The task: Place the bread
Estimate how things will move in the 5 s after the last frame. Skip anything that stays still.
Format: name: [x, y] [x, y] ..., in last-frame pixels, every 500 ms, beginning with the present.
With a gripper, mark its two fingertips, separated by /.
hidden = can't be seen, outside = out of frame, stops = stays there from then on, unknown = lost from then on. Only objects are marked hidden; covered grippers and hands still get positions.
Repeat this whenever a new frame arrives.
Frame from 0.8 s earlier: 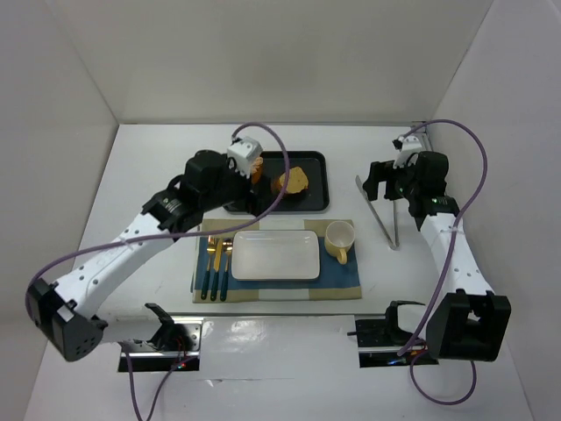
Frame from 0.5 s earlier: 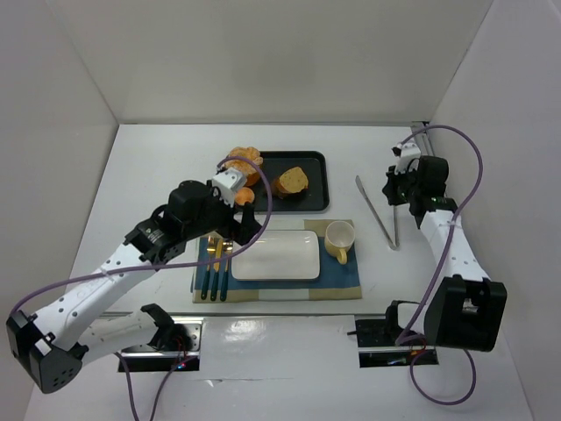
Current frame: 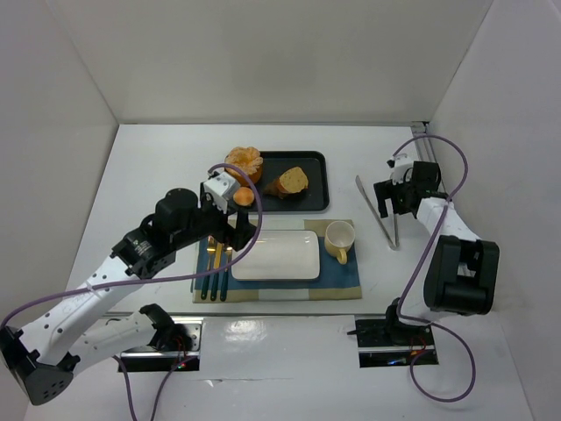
metal tongs: [386, 211] [386, 211] [383, 209] [382, 204] [364, 183] [325, 171] [290, 194] [280, 199] [276, 198] [274, 197] [279, 192]
robot's left gripper: [235, 210]/[258, 228] [234, 209]/[258, 228] [234, 209]/[258, 228] [234, 209]/[258, 228] [233, 209]/[257, 227] [224, 207]/[250, 223] [210, 202]/[239, 215] stops
robot's right gripper: [380, 209]/[406, 201] [376, 218]/[401, 210] [375, 222]/[395, 215] [383, 219]/[388, 217] [378, 174]/[391, 167] [323, 184]/[332, 171] [294, 210]/[300, 196] [287, 208]/[293, 194] [282, 209]/[288, 196] [278, 206]/[283, 194] [283, 202]/[286, 194]

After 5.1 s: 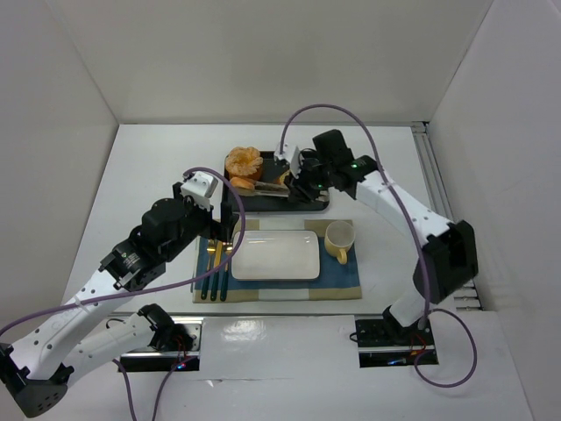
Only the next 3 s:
small round bread bun: [242, 184] [266, 246] [271, 256] stops
metal tongs: [280, 190] [303, 240] [307, 242] [333, 196] [387, 198] [394, 208] [397, 212]
robot's right gripper: [289, 198]/[291, 190] [315, 245]/[315, 237] [316, 251]/[317, 233] [337, 212]/[346, 194] [389, 208]/[405, 204] [386, 220]/[406, 217] [387, 221]/[411, 218]

